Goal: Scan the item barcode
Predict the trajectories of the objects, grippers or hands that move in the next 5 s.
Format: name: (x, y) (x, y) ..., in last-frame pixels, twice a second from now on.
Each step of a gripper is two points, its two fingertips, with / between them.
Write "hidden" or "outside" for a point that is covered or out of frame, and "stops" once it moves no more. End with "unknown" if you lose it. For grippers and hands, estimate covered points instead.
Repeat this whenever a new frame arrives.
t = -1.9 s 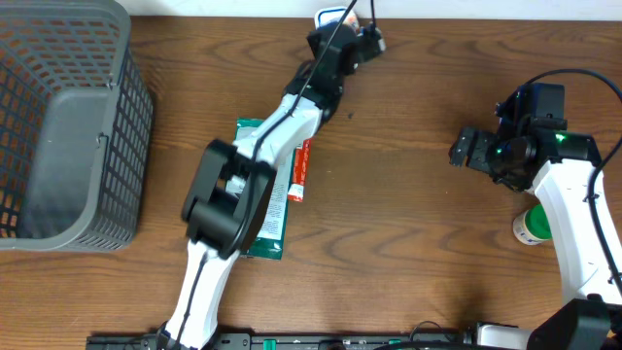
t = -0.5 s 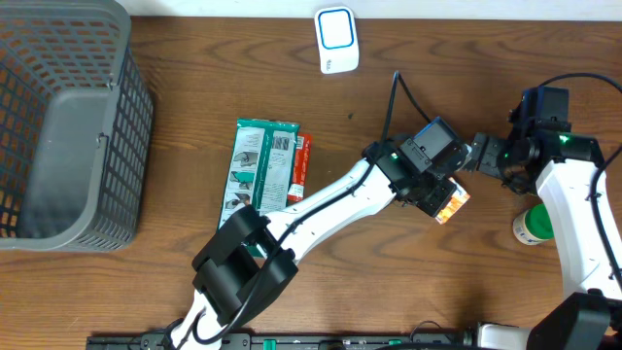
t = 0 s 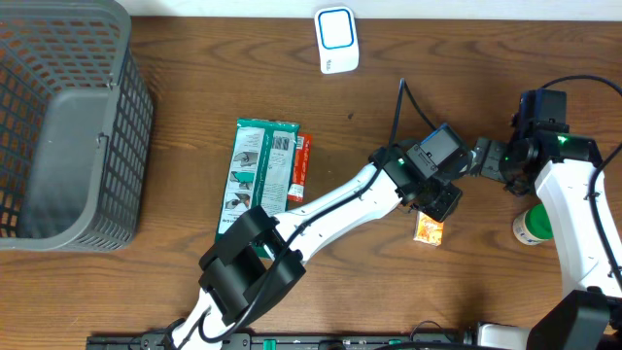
green and white packet: (257, 189) (257, 189) (257, 189) (257, 189) (257, 189) (257, 189) (257, 189) (258, 188) (265, 187) (274, 186) (279, 186)
red stick sachet: (300, 167) (300, 167) (300, 167) (300, 167) (300, 167) (300, 167) (300, 167) (301, 167) (307, 167) (315, 167) (320, 166)
robot's left gripper: (440, 204)/(454, 213) (425, 193)/(454, 213) (313, 112)/(352, 125) (191, 131)/(233, 127) (219, 159)/(250, 156) (224, 165)/(259, 164) (212, 178)/(248, 174) (225, 187)/(258, 183) (240, 184)/(255, 182) (248, 184)/(249, 183) (241, 162)/(244, 162)
robot's right gripper: (474, 163)/(522, 179) (463, 160)/(510, 176) (453, 157)/(498, 173) stops

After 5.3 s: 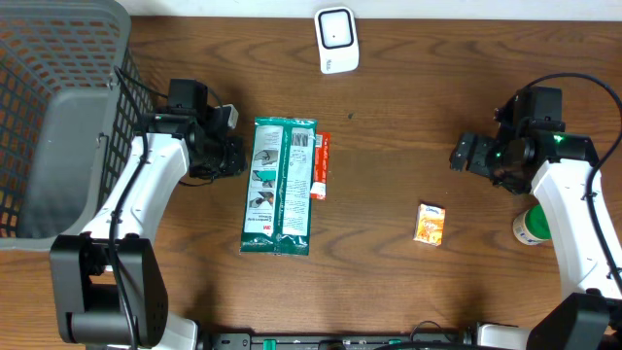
robot's left gripper: (240, 167)/(246, 166) (235, 165)/(251, 163) (230, 176)/(255, 173) (230, 192)/(257, 188) (234, 179)/(254, 175) (234, 180)/(255, 174) (234, 178)/(255, 173) (234, 182)/(256, 176) (234, 187)/(260, 183) (233, 184)/(259, 181) (251, 189)/(274, 184)
robot's right gripper: (453, 157)/(498, 173) (453, 157)/(498, 173) (453, 156)/(498, 172) (442, 149)/(450, 154) (330, 156)/(330, 156) (307, 170)/(307, 170) (315, 170)/(315, 170) (312, 174)/(312, 174) (306, 191)/(306, 191) stops

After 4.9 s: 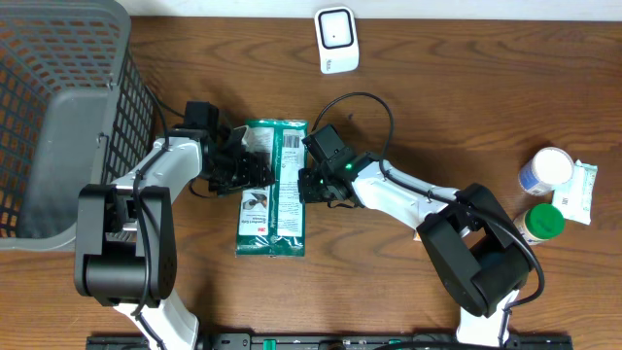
green and white packet: (273, 188) (278, 190) (284, 188) (286, 188) (284, 188) (274, 190) (270, 191) (267, 191) (245, 164) (222, 144) (216, 99)
robot's left gripper: (249, 186)/(273, 182) (254, 192)/(275, 187) (259, 189)/(280, 185) (258, 189)/(279, 185) (258, 189)/(279, 185) (259, 190)/(280, 186) (270, 196)/(278, 194) (271, 195)/(272, 195) (247, 165)/(249, 165) (227, 150)/(229, 150) (221, 116)/(224, 116)
robot's right gripper: (305, 191)/(305, 191) (295, 188)/(295, 188) (295, 188)/(295, 188) (323, 184)/(323, 184) (318, 193)/(318, 193) (303, 198)/(303, 198) (301, 199)/(301, 199) (304, 191)/(307, 190) (346, 157)/(388, 155) (368, 166)/(414, 168) (368, 165)/(414, 168)

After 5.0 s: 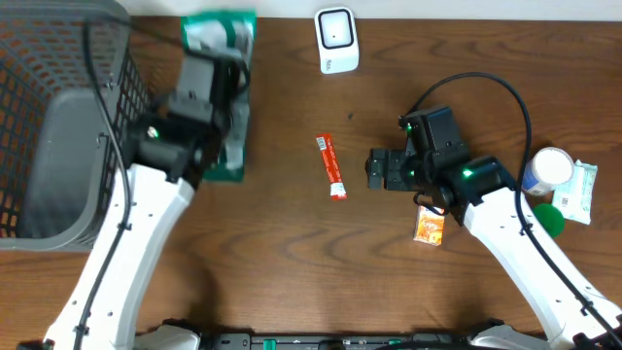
green and white packet: (216, 96) (225, 58) (235, 20) (254, 8) (267, 15) (275, 24) (279, 31) (280, 33) (282, 35) (285, 33) (288, 32)
robot's left gripper: (219, 108)/(222, 109) (229, 16)/(231, 17) (248, 9)/(250, 10) outside (277, 8)/(278, 9) (288, 16)/(289, 17) (288, 27)/(289, 28) (289, 31)/(289, 33) (285, 37)/(286, 39) (287, 18)/(287, 20) (286, 27)/(287, 29)

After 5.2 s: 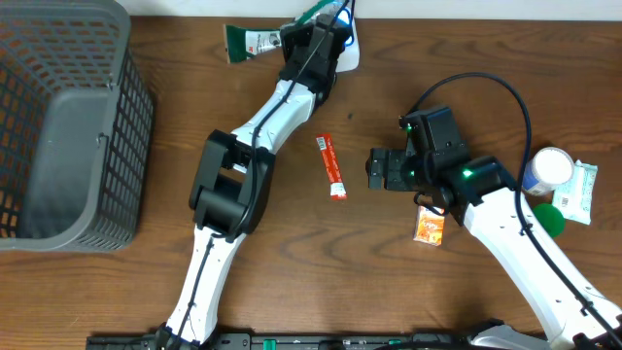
small orange box: (430, 225) (430, 225) (430, 225) (430, 225) (430, 225) (430, 225) (430, 225) (436, 226) (461, 228) (488, 221) (488, 221)
green and white packet: (289, 32) (292, 40) (294, 45) (292, 38) (280, 10) hidden (348, 135) (381, 209) (421, 205) (444, 191) (451, 189)
robot's left gripper: (289, 32)/(289, 34) (296, 48)/(296, 50) (293, 54)/(293, 55) (295, 47)/(295, 48) outside (291, 77)/(292, 78) (359, 137)/(361, 138) (387, 210)/(388, 211) (429, 195)/(431, 195) (439, 183)/(451, 183) (406, 177)/(440, 182)
robot's right gripper: (369, 165)/(415, 168) (369, 165)/(415, 168) (369, 165)/(415, 168) (369, 165)/(415, 168) (369, 165)/(415, 168) (369, 165)/(414, 167) (475, 147)/(530, 166) (464, 172)/(516, 188) (463, 172)/(515, 188) stops

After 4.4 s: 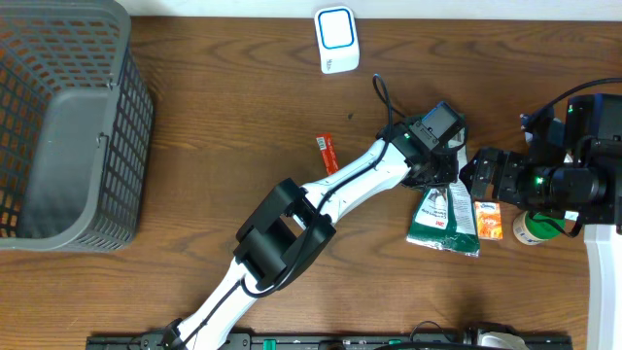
red stick sachet: (331, 166) (331, 166) (331, 166) (331, 166) (331, 166) (331, 166) (336, 161) (343, 152) (355, 132) (355, 125) (348, 115)
robot's left gripper: (444, 182)/(448, 182) (414, 188)/(447, 192) (311, 120)/(352, 121) (208, 126)/(248, 121) (203, 130)/(243, 125) (205, 141)/(244, 136) (205, 140)/(244, 134) (235, 140)/(271, 138) (300, 143)/(320, 154) (349, 136)/(364, 155) (336, 122)/(360, 136)
robot's right gripper: (463, 173)/(515, 189) (462, 174)/(514, 189) (412, 168)/(460, 171) (339, 186)/(362, 182) (324, 172)/(344, 168) (322, 161)/(340, 159) (331, 159)/(331, 159) (346, 137)/(346, 137) (360, 118)/(360, 118) (352, 118)/(352, 118) (345, 98)/(345, 98)

